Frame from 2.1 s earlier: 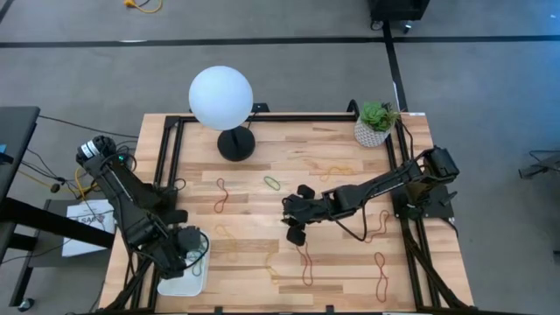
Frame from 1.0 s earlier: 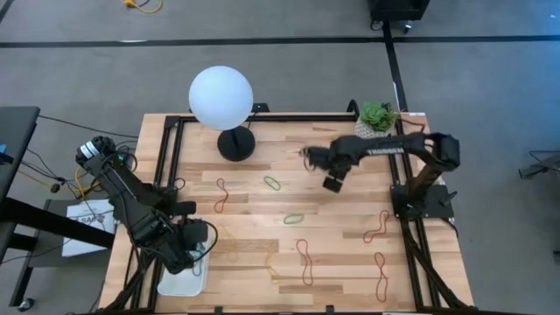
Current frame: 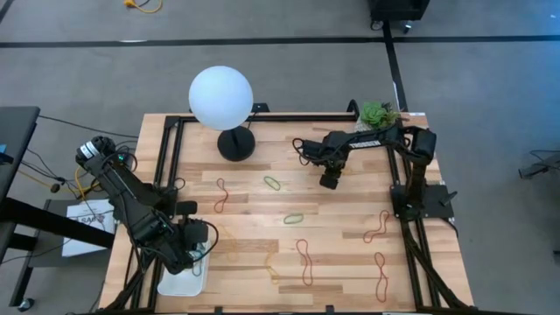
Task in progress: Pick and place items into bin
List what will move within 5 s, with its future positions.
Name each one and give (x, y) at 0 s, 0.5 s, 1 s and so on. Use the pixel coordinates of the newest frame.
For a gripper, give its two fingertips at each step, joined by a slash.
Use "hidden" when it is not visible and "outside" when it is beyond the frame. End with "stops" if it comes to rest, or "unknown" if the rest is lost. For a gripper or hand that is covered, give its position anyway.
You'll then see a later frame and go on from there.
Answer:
yellow rubber band: (336, 172) (337, 172) (333, 174) (284, 197) (255, 209) (247, 209) (245, 208) hidden hidden hidden (194, 261)
robot's left gripper: (203, 232)/(202, 238) (203, 232)/(203, 238) (205, 232)/(205, 238) (227, 205)/(229, 211) (244, 199)/(245, 205) (242, 196)/(243, 205) (241, 197)/(242, 203) (237, 206)/(237, 206) (180, 267)/(180, 267) (185, 253)/(185, 254) (187, 252)/(187, 255)
robot's right gripper: (337, 171)/(339, 166) (336, 167)/(338, 162) (333, 173)/(333, 172) (279, 193)/(279, 193) (246, 208)/(246, 208) (241, 199)/(241, 199) (241, 200)/(241, 200) (248, 208)/(249, 203) (258, 217)/(259, 212) stops

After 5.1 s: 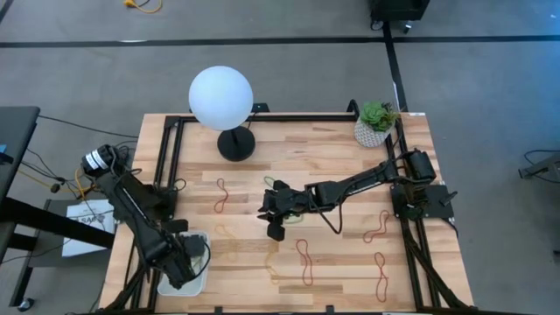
yellow rubber band: (272, 264) (272, 264) (272, 264) (272, 264) (272, 264) (272, 264) (272, 264) (265, 256) (252, 242) (254, 239) (261, 237)
robot's left gripper: (187, 251)/(187, 256) (189, 243)/(188, 249) (211, 201)/(212, 207) (214, 196)/(216, 201) (219, 203)/(220, 208) (221, 206)/(222, 211) (221, 206)/(223, 211) (221, 206)/(223, 211) (231, 205)/(233, 210) (244, 204)/(247, 215) (259, 223)/(260, 234)
robot's right gripper: (258, 217)/(259, 212) (262, 218)/(263, 213) (290, 232)/(290, 227) (272, 258)/(270, 253) (269, 262)/(267, 257) (264, 262)/(262, 257) (269, 260)/(267, 255) (264, 259)/(264, 259) (247, 229)/(247, 229) (259, 232)/(259, 232) (259, 228)/(259, 228)

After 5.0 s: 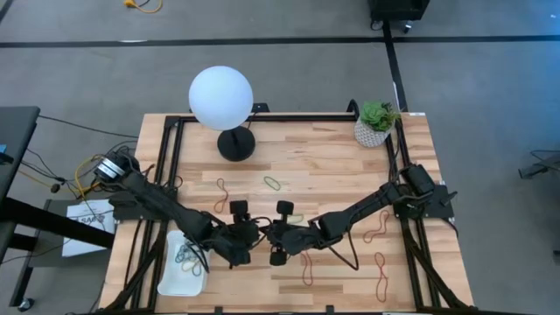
yellow rubber band: (261, 237) (256, 237) (250, 236) hidden (194, 256) hidden hidden (191, 248) stops
robot's left gripper: (259, 223)/(260, 234) (257, 228)/(257, 228) (229, 239)/(229, 239) (183, 242)/(183, 242) (184, 244)/(184, 244) (187, 240)/(188, 247) (226, 234)/(226, 240) (230, 231)/(228, 235) (229, 234)/(228, 239) (232, 235)/(231, 238) (229, 242)/(229, 242)

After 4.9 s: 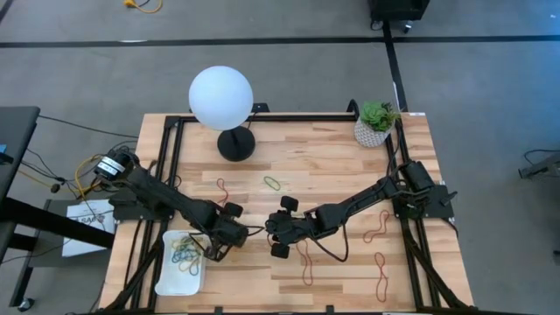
yellow rubber band: (227, 242) (204, 253) (187, 261) (189, 256) (191, 251) (190, 249) hidden hidden (189, 249) stops
robot's left gripper: (231, 238)/(231, 238) (201, 247)/(201, 247) (187, 252)/(187, 252) (182, 246)/(183, 248) (188, 241)/(189, 247) (186, 234)/(188, 240) (212, 213)/(214, 220) (220, 189)/(224, 195) (221, 184)/(225, 190) stops
robot's right gripper: (266, 229)/(267, 222) (267, 230)/(268, 222) (266, 229)/(268, 222) (266, 228)/(268, 221) (266, 228)/(268, 221) (275, 231)/(276, 223) (333, 233)/(335, 226) (364, 230)/(366, 222) (370, 239)/(372, 232) (372, 240)/(374, 233) (365, 247)/(367, 241)

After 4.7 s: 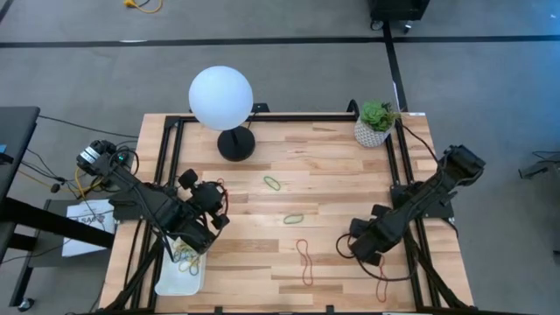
red rubber band: hidden hidden hidden hidden hidden hidden (224, 262) (199, 263) (198, 270) (201, 274) (210, 256)
robot's left gripper: (221, 183)/(225, 189) (221, 183)/(225, 189) (221, 184)/(225, 190) (221, 184)/(225, 190) (222, 181)/(226, 186) (223, 180)/(228, 186) (210, 164)/(214, 169) (190, 140)/(196, 144) (194, 148)/(200, 152) (197, 151)/(203, 155) (198, 155)/(203, 160)
robot's right gripper: (372, 240)/(373, 233) (367, 243)/(369, 237) (365, 245)/(368, 239) (366, 243)/(368, 237) (357, 246)/(357, 245) (293, 235)/(293, 235) (230, 249)/(230, 249) (188, 260)/(188, 260) (188, 267)/(188, 267) (193, 267)/(193, 266) (205, 256)/(205, 256)

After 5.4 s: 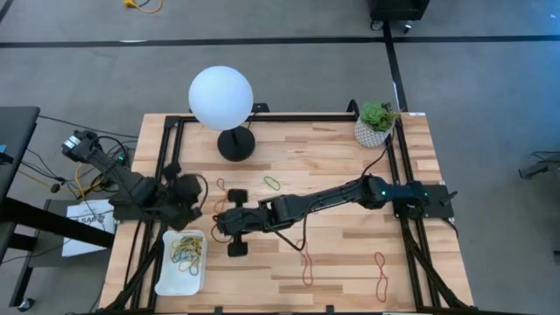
red rubber band: (220, 219) (218, 220) (216, 220) (215, 219) (213, 221) (206, 231) (200, 246) (195, 262) (194, 269) stops
robot's left gripper: (200, 183)/(202, 189) (213, 215)/(213, 222) (218, 212)/(219, 219) (218, 218)/(218, 218) (217, 220)/(217, 220) (203, 247)/(203, 247) (180, 266)/(180, 267) (176, 263)/(176, 269) (209, 232)/(209, 237) (219, 203)/(218, 207) (223, 199)/(224, 203)
robot's right gripper: (219, 226)/(219, 226) (218, 220)/(218, 220) (218, 221)/(218, 221) (213, 221)/(213, 221) (226, 221)/(227, 221) (250, 227)/(251, 221) (252, 236)/(253, 230) (250, 236)/(252, 230) (253, 238)/(254, 232) (288, 216)/(290, 210) (310, 200)/(313, 193)

